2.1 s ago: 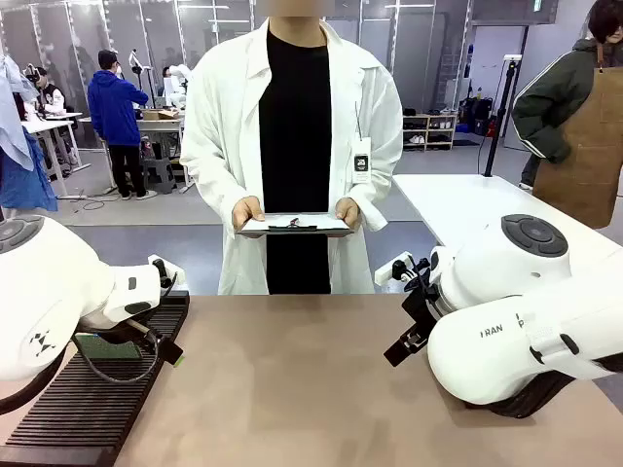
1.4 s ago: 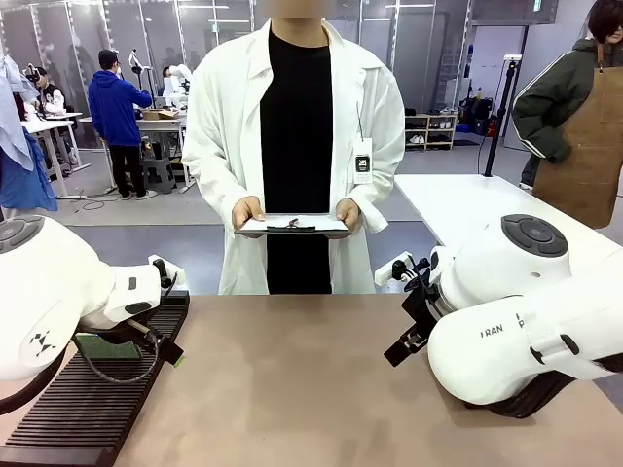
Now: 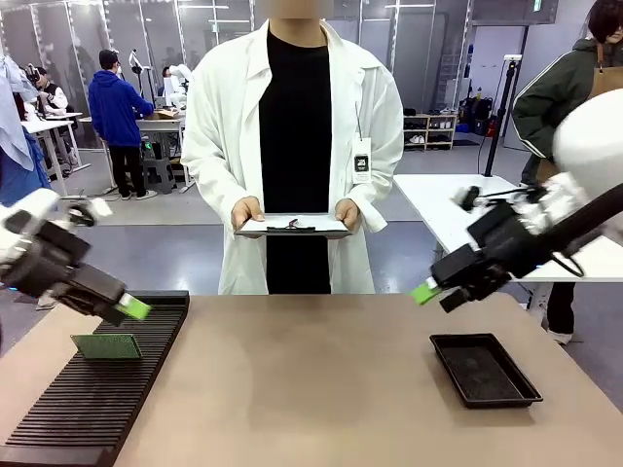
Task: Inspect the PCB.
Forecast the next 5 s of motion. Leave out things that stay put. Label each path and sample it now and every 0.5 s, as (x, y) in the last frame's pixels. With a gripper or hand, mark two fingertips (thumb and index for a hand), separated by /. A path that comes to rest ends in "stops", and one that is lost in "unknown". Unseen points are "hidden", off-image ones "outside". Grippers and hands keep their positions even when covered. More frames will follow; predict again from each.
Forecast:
clipboard with white paper: (294, 225) (296, 225) (298, 225) (302, 224) (306, 224) stops
red pen: (293, 223) (296, 223) (298, 223) (301, 222) (305, 222) stops
hand on the left: (262, 219)/(257, 234) (264, 219)/(259, 234) (266, 218)/(261, 234) (269, 218)/(264, 233) (273, 218)/(267, 233) stops
hand on the right: (339, 217)/(336, 234) (341, 217)/(338, 234) (343, 217)/(340, 234) (346, 217)/(343, 234) (350, 216)/(346, 234) stops
robot's left gripper: (142, 314)/(124, 319) (12, 288)/(6, 315) outside outside outside outside (71, 337)/(62, 306) (76, 348)/(70, 314) (75, 347)/(71, 312) (70, 352)/(85, 311) (75, 355)/(93, 316)
robot's right gripper: (444, 309)/(418, 298) (539, 315)/(536, 280) outside outside stops

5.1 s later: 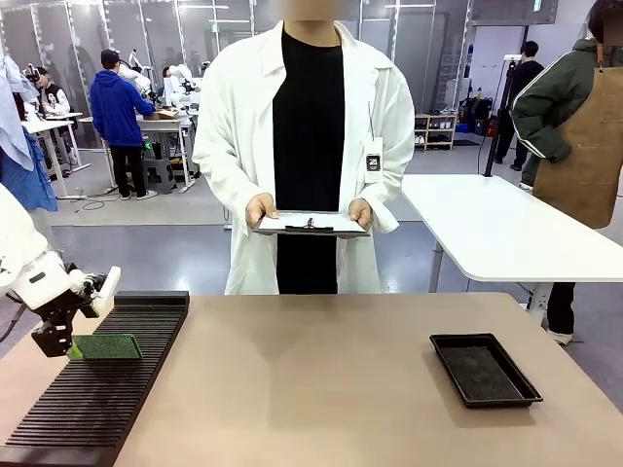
green circuit board: (108, 347) (108, 347) (108, 347) (109, 344) (110, 335) (112, 306) (136, 294) (143, 295) (163, 287) (175, 279) (183, 272)
hand on the right: (353, 217)/(349, 234) (352, 217)/(347, 234) (350, 216)/(346, 234) (341, 212)/(339, 231) (328, 209)/(332, 229) (325, 210)/(329, 232) stops
robot's left gripper: (76, 356)/(94, 318) (80, 357)/(90, 334) (86, 355)/(92, 343) (86, 353)/(87, 352) (86, 341)/(86, 340) (83, 318)/(83, 317) (137, 320)/(137, 320) (144, 321)/(143, 321) (161, 310)/(161, 311) (192, 284)/(193, 286) (199, 272)/(199, 274)

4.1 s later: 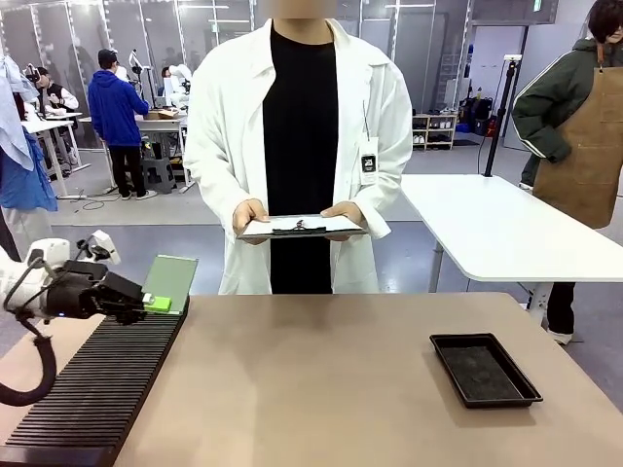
green circuit board: (168, 285) (177, 278) (185, 270) (193, 263) (193, 263) (193, 263) (193, 262) (194, 262) (195, 259) (204, 244) (224, 218)
clipboard with white paper: (302, 227) (304, 225) (306, 223) (309, 222) (320, 217) (332, 213) (329, 210) (322, 209) (312, 213) (313, 225) (313, 233)
red pen: (300, 224) (303, 222) (306, 221) (309, 220) (320, 215) (331, 209) (329, 206) (321, 205) (311, 209) (312, 224) (313, 233)
hand on the left: (267, 219)/(264, 239) (269, 218)/(266, 238) (271, 216)/(268, 236) (273, 215)/(270, 234) (231, 222)/(239, 237) (190, 229)/(208, 239) (185, 240)/(201, 241) (189, 249)/(201, 242) (191, 246)/(202, 241) (203, 232)/(210, 238) (221, 207)/(224, 220)
hand on the right: (322, 214)/(326, 237) (324, 213)/(328, 236) (327, 211)/(330, 235) (329, 210)/(332, 233) (339, 207)/(339, 229) (348, 203)/(347, 225) (343, 199)/(341, 220) (333, 196)/(331, 218) (328, 201)/(326, 222) (332, 210)/(334, 231) (336, 216)/(341, 237)
robot's left gripper: (168, 307)/(169, 308) (195, 278)/(195, 280) (199, 272)/(199, 274) (198, 272)/(198, 274) (198, 272)/(198, 274) (198, 272)/(198, 274) (198, 272)/(198, 274) (198, 272)/(198, 274) (196, 268)/(199, 278) (185, 256)/(197, 296) (184, 255)/(197, 295)

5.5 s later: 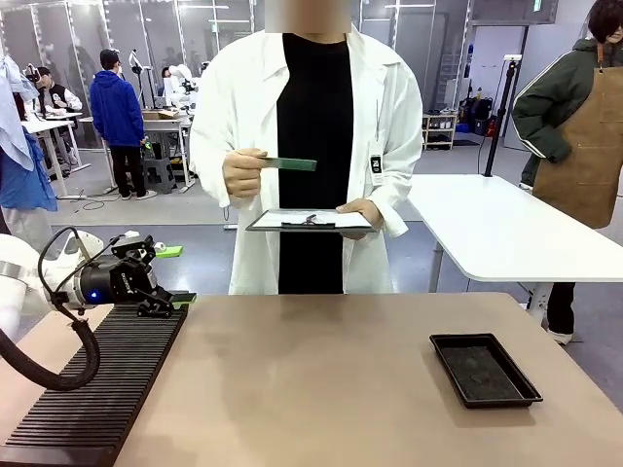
green circuit board: (287, 163) (301, 165) (314, 166) (321, 165) (326, 165) (332, 166) (358, 173) (385, 178) (385, 179) (392, 189) (407, 208)
clipboard with white paper: (312, 220) (317, 218) (321, 217) (323, 219) (328, 219) (336, 219) (352, 220) (370, 229) (379, 241) (382, 242) (377, 240)
red pen: (311, 219) (316, 217) (320, 216) (321, 218) (326, 218) (334, 218) (352, 219) (376, 228) (388, 242) (385, 244) (378, 241)
hand on the left: (267, 154)/(269, 163) (278, 156)/(284, 167) (288, 158)/(298, 169) (295, 154)/(304, 165) (301, 154)/(310, 167) (309, 156)/(318, 169) (333, 161)/(343, 174) (364, 163)/(372, 178) (373, 167)/(375, 183) (375, 190)/(383, 202) (392, 208)/(396, 218)
hand on the right: (338, 209)/(342, 233) (340, 208)/(343, 231) (343, 206)/(345, 230) (345, 207)/(348, 230) (349, 207)/(353, 231) (356, 207)/(360, 231) (368, 208)/(369, 231) (376, 213)/(379, 234) (376, 219)/(384, 236) (375, 221)/(384, 237) (381, 217)/(385, 236)
robot's left gripper: (183, 253)/(196, 294) (183, 254)/(196, 295) (183, 254)/(196, 295) (143, 274)/(153, 317) outside outside outside stops

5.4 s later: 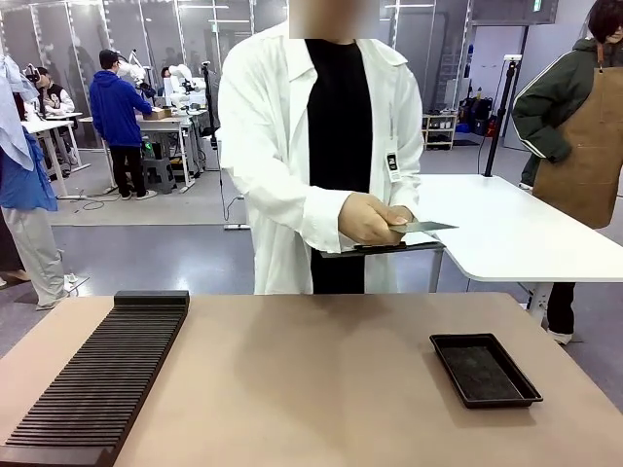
green circuit board: (422, 228) (418, 226) (416, 226) (416, 231) (417, 234) (415, 234) (412, 233) stops
clipboard with white paper: (375, 239) (378, 237) (379, 235) (378, 235) (377, 235) (374, 235) (371, 235) (370, 235) (369, 235) (367, 234) (357, 232)
red pen: (375, 239) (377, 237) (377, 234) (376, 234) (375, 234) (372, 234) (370, 234) (369, 234) (368, 234) (367, 233) (359, 231)
hand on the left: (407, 222)/(402, 233) (404, 222)/(401, 233) (401, 224)/(399, 234) (400, 227)/(398, 238) (399, 229)/(397, 240) (397, 228)/(394, 240) (394, 228)/(391, 240) (393, 229)/(389, 240) (393, 231)/(389, 242) (392, 224)/(390, 244) (370, 206)/(377, 246)
hand on the right: (388, 214)/(387, 235) (390, 215)/(392, 236) (390, 215)/(393, 236) (387, 216)/(390, 236) (385, 215)/(388, 236) (383, 215)/(387, 236) (381, 215)/(385, 236) (380, 215)/(384, 236) (380, 215)/(384, 236) (379, 214)/(382, 236) (369, 213)/(373, 235)
robot's right gripper: outside (595, 284)/(601, 222) (533, 258)/(533, 195) (457, 260)/(456, 199) (417, 264)/(418, 207) (407, 251)/(408, 215) (402, 235)/(402, 229) (402, 236)/(402, 235) stops

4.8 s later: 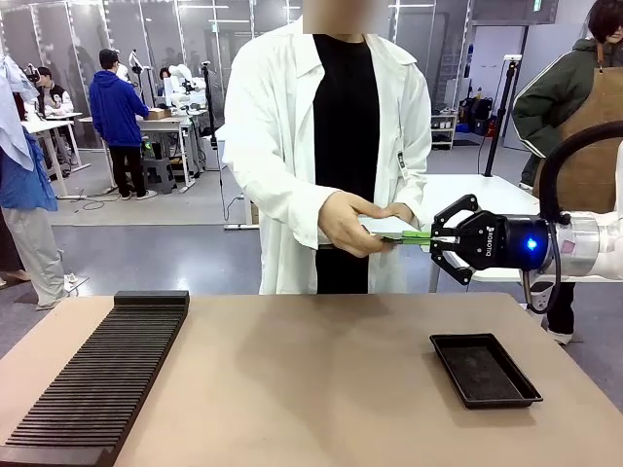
green circuit board: (409, 236) (409, 236) (409, 236) (412, 240) (436, 269) (471, 318) (480, 342) (480, 351) (476, 356) (478, 362) (483, 368)
clipboard with white paper: (363, 233) (349, 232) (346, 232) (346, 229) (345, 227) (344, 222) (346, 217) (350, 217) (338, 213) (312, 211) (291, 208)
red pen: (365, 231) (350, 231) (347, 231) (344, 228) (336, 211) (335, 188) (347, 184) (346, 175) (340, 164) (320, 175) (291, 179)
hand on the left: (391, 213)/(391, 246) (337, 195)/(355, 245) (327, 201)/(337, 226) (335, 209)/(333, 220) (344, 205)/(336, 215) (339, 181)/(339, 192) (352, 172)/(350, 184) (345, 151)/(351, 174) (333, 125)/(348, 161) (319, 142)/(324, 170) (298, 164)/(295, 174)
hand on the right: (379, 213)/(381, 235) (355, 212)/(361, 233) (353, 213)/(358, 234) (351, 213)/(357, 234) (355, 212)/(360, 233) (360, 211)/(363, 229) (362, 208)/(362, 226) (362, 206)/(364, 227) (348, 203)/(349, 223) (327, 202)/(324, 218) (311, 202)/(301, 213)
robot's right gripper: (402, 236)/(402, 234) (402, 236)/(402, 234) (402, 236)/(402, 234) (402, 236)/(403, 235) (447, 281)/(447, 279) (478, 341)/(478, 340) (485, 358)/(484, 357) (482, 367)/(482, 366) (478, 373)/(475, 370) (497, 381)/(470, 358) (504, 376)/(472, 353)

